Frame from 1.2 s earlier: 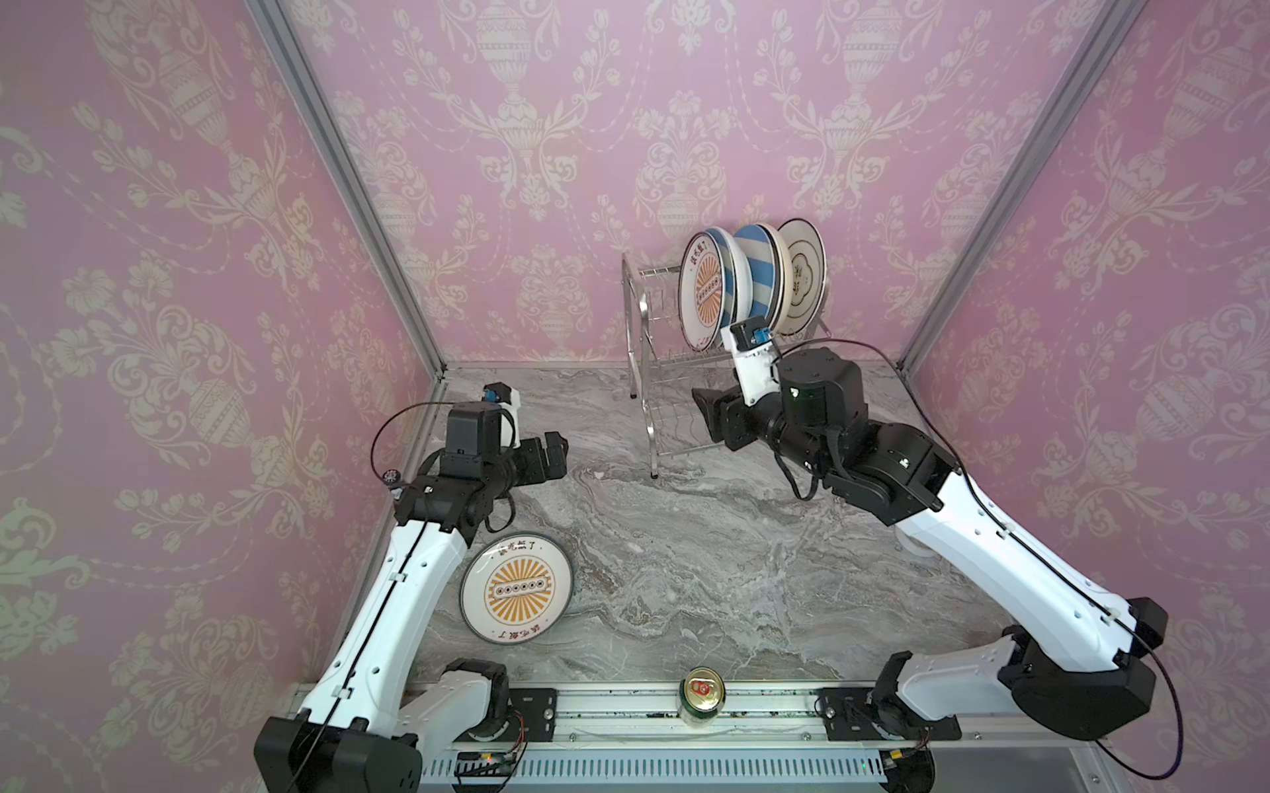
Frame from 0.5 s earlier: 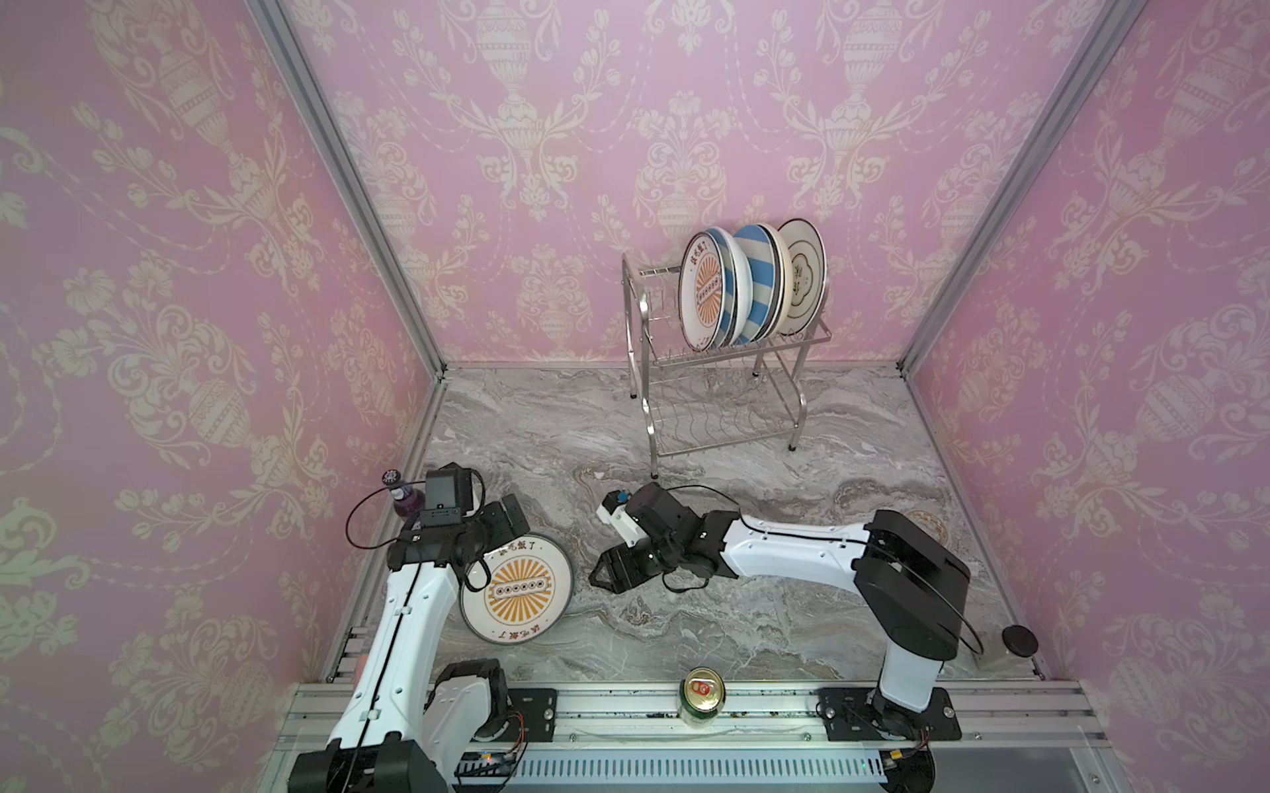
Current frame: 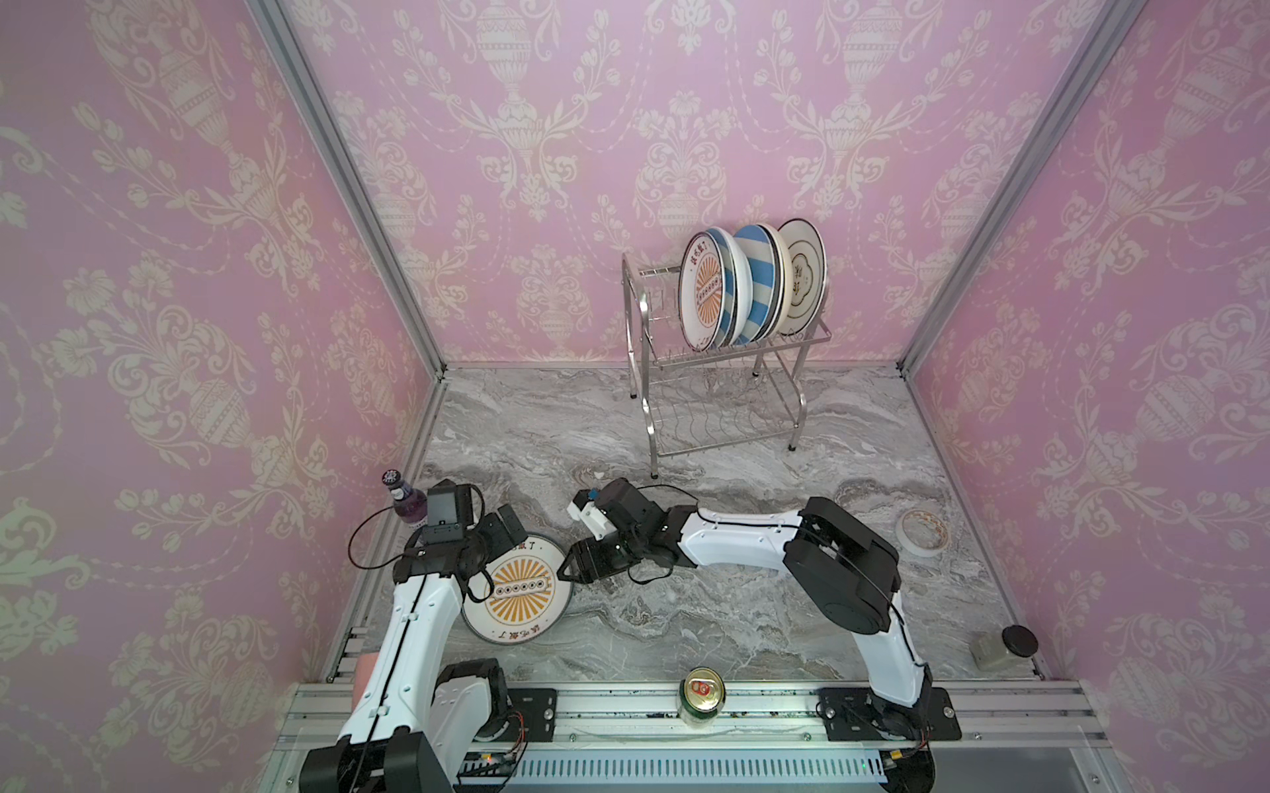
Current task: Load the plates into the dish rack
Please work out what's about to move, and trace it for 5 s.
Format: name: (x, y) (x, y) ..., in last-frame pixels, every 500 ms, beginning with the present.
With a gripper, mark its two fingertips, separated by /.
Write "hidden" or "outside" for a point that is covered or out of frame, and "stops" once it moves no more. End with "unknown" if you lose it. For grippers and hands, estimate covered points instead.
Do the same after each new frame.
white plate with orange sunburst pattern: (516, 589) (516, 589) (516, 589) (515, 588) (523, 576) (590, 536) (663, 488) (726, 404) (716, 307) (703, 285) (690, 264)
robot's left gripper: (471, 552)/(517, 523) (468, 555)/(513, 525) (466, 554)/(511, 524) (470, 553)/(515, 523) (473, 525)/(517, 496) (485, 488)/(527, 462) (524, 447)/(565, 431) (552, 417)/(589, 408) (574, 412)/(608, 408) (578, 417)/(611, 415) (580, 424)/(612, 422)
robot's right gripper: (558, 576)/(579, 570) (557, 579)/(575, 574) (553, 575)/(565, 573) (560, 569)/(563, 569) (562, 558)/(564, 557) (627, 518)/(630, 517) (703, 475)/(706, 474) (775, 401)/(778, 400) (757, 307)/(761, 306) (727, 269)/(730, 268) (723, 265)/(727, 264)

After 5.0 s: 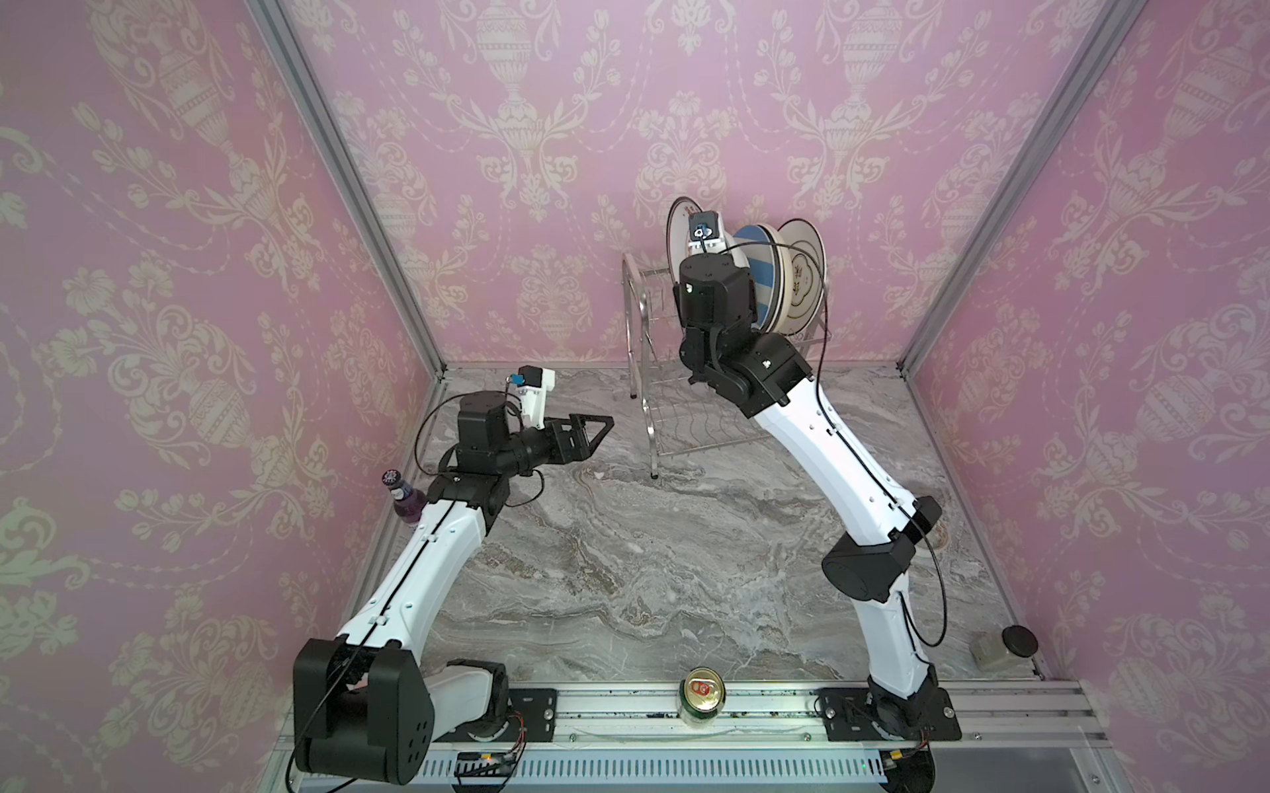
white plate with orange sunburst pattern: (690, 264) (676, 281) (678, 280) (679, 281) (681, 285) (687, 292) stops
robot's left gripper: (580, 424)/(612, 422) (581, 426)/(612, 424) (580, 428)/(612, 426) (580, 431)/(612, 428) (580, 432)/(612, 429) (578, 432)/(611, 431) (571, 439)/(607, 437) (544, 430)/(586, 424) (480, 485)/(530, 470) (465, 493)/(516, 480) (485, 487)/(532, 480)
robot's right gripper: (723, 265)/(727, 264) (704, 279)/(707, 278) (705, 276)/(708, 275) (707, 279)/(710, 279) (703, 283)/(711, 282) (696, 283)/(715, 282) (690, 291)/(723, 286) (702, 306)/(750, 297) (890, 491)/(964, 498) (856, 452)/(914, 465) (826, 481)/(873, 489)

